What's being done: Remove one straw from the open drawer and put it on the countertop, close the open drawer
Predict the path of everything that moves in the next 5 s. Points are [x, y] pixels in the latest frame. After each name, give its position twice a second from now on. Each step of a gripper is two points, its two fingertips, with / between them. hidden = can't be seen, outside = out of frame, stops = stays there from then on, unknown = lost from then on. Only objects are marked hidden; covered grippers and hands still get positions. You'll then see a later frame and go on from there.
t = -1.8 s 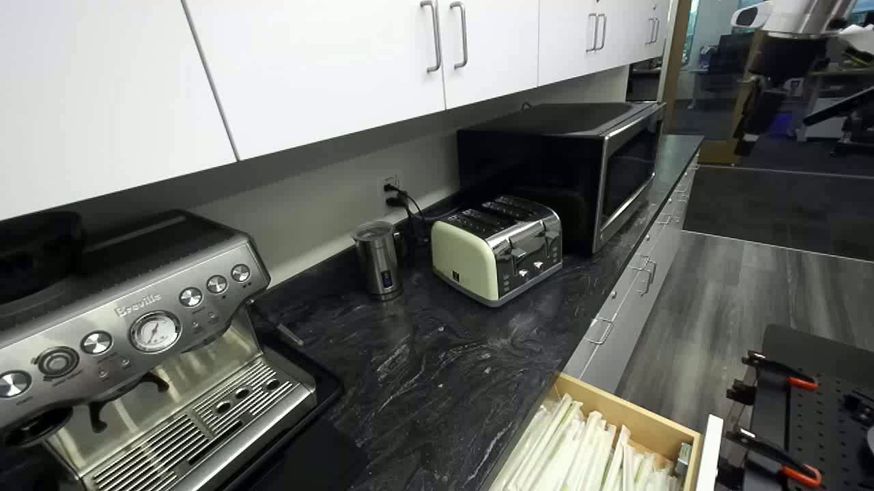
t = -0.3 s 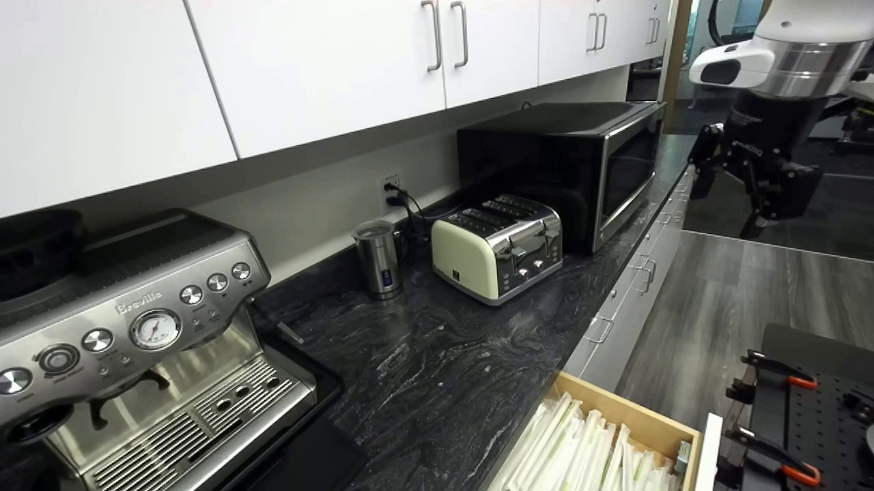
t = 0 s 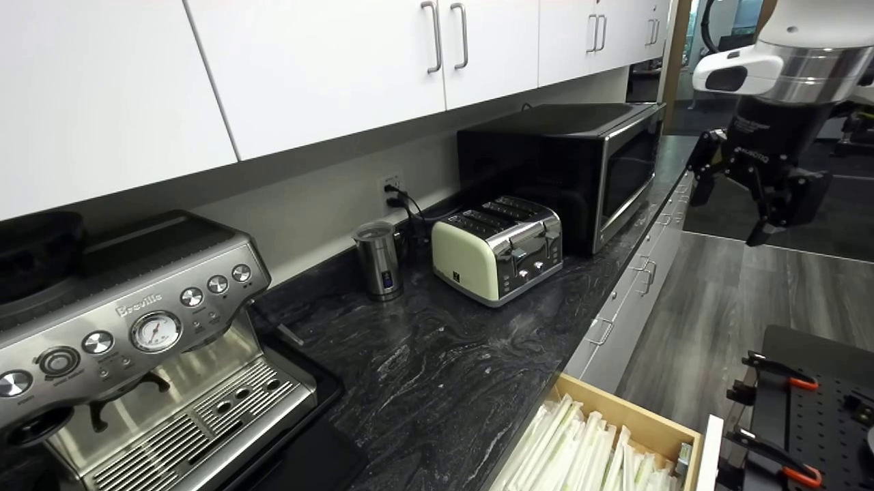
gripper: [696, 205]/[750, 240] [687, 275]/[767, 313] [649, 388]/[735, 428] [637, 393]/[718, 428] [591, 405]/[658, 436] [581, 436]/[641, 464] [577, 450]/[639, 477] [577, 461]/[619, 482] [557, 444]/[590, 461] [559, 464]/[572, 471] [555, 468]/[571, 477]

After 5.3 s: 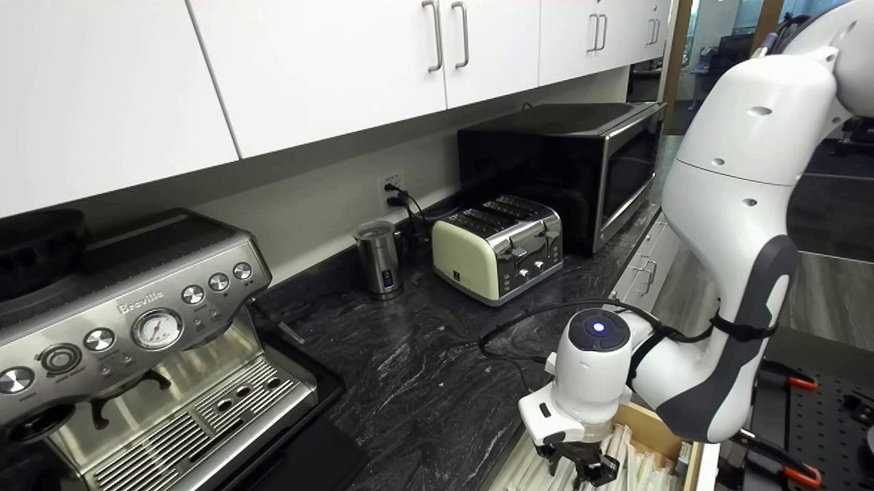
paper-wrapped straw: [567, 472] [567, 472] [567, 472] [567, 472] [571, 481] [586, 484] [539, 455] [422, 351] [426, 358] [430, 365] [429, 364]
gripper: [555, 472]/[577, 484] [562, 479]/[580, 490] [566, 481]/[576, 487] [571, 485]/[574, 486] [577, 490]/[578, 490] [598, 477]/[599, 478] [548, 449]/[549, 450] [429, 335]/[430, 336] [424, 350]/[424, 350] [424, 337]/[433, 347] [412, 337]/[440, 369]

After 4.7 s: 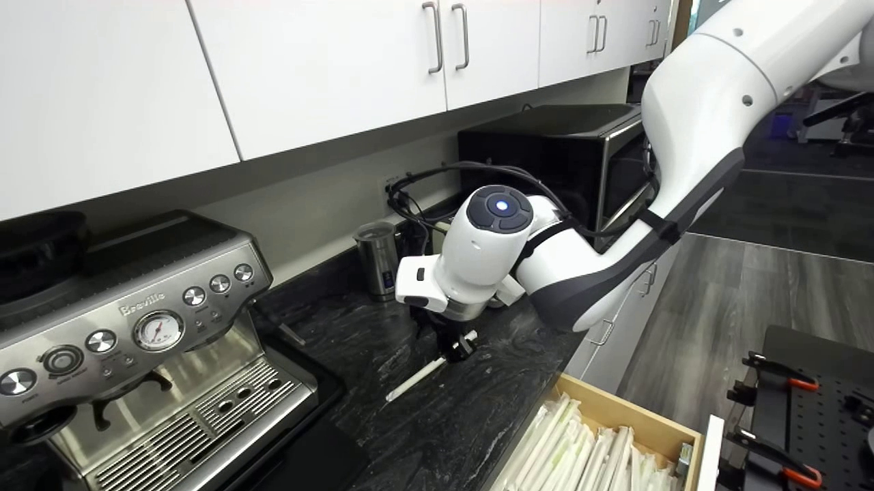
gripper: [420, 337]/[435, 354] [418, 334]/[453, 373] [495, 358]/[545, 401] [552, 394]/[617, 443] [608, 465]/outside outside outside outside outside outside outside

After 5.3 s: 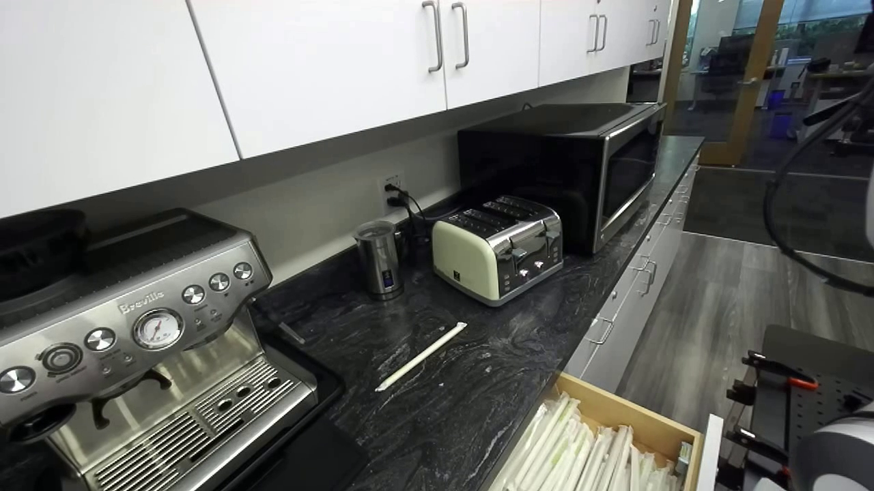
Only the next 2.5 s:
wooden drawer with white front: [601, 461] [578, 453] [551, 445] [525, 436] [515, 432] [508, 430]

